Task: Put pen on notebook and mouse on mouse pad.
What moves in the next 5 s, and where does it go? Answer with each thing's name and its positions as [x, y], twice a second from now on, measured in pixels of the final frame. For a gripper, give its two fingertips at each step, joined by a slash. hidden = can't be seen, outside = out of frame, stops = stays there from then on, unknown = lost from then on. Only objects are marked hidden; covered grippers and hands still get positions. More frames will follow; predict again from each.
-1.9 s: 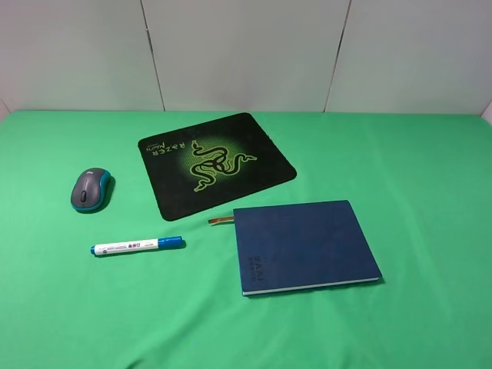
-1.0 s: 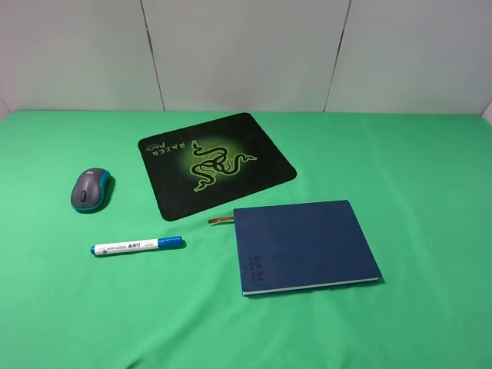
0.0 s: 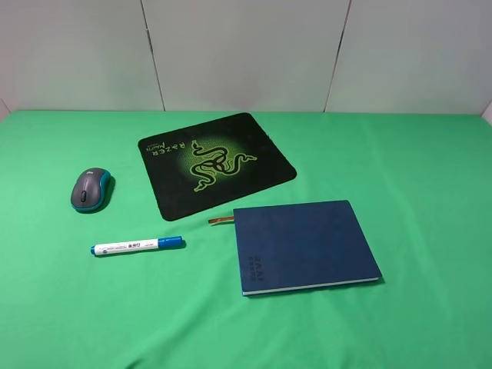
gray and teal mouse: [91, 190] [91, 190] [91, 190] [91, 190] [91, 190] [91, 190] [91, 190] [90, 191] [83, 162] [141, 148] [186, 149]
black robot gripper: outside outside [3, 187]/[43, 181] [17, 190]/[77, 185] [37, 188]/[99, 186] [56, 187]/[112, 188] [70, 190]/[121, 192] [74, 188]/[110, 191] [65, 160]/[105, 165] [124, 145]/[161, 150] [169, 146]/[204, 151]

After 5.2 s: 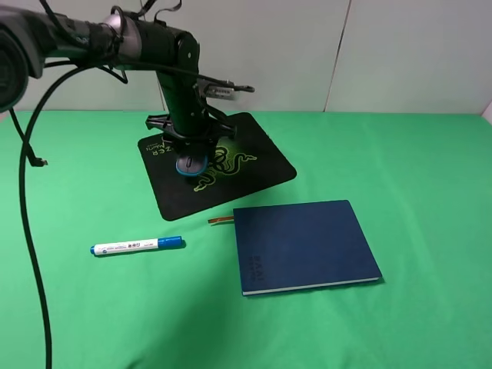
black robot gripper: [178, 154]/[211, 158] [183, 152]/[216, 158] [178, 153]/[226, 158] [170, 145]/[222, 152] [142, 125]/[199, 138] [109, 162]/[161, 188] [123, 213]/[134, 253] [123, 232]/[130, 274] [130, 236]/[138, 277] [129, 247]/[134, 266] [130, 246]/[136, 264]

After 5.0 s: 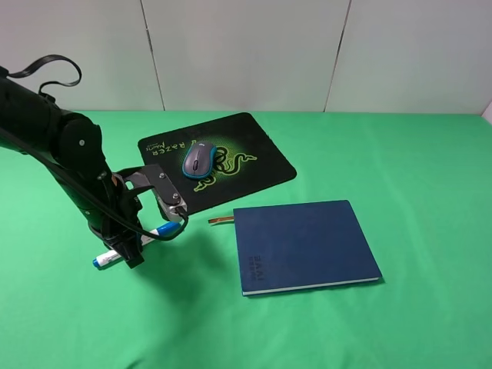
white marker pen with blue cap: [137, 244] [137, 218] [172, 185] [226, 211] [280, 237] [285, 239] [291, 241] [295, 242] stops
black robot gripper: [130, 246]/[136, 264] [131, 222]/[138, 237] [166, 187]/[175, 204] [228, 213]/[236, 231] [291, 238]/[297, 259] [294, 236]/[303, 265] [297, 233]/[309, 271] [301, 226]/[315, 269] [302, 198]/[316, 242] [271, 178]/[284, 230] [202, 176]/[219, 247]

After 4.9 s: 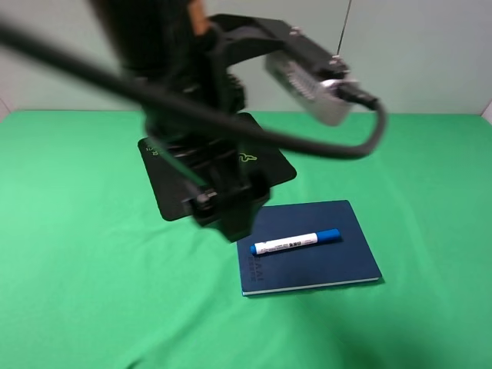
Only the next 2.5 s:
black robot gripper: [226, 175]/[240, 238] [108, 181]/[135, 281] outside outside outside outside

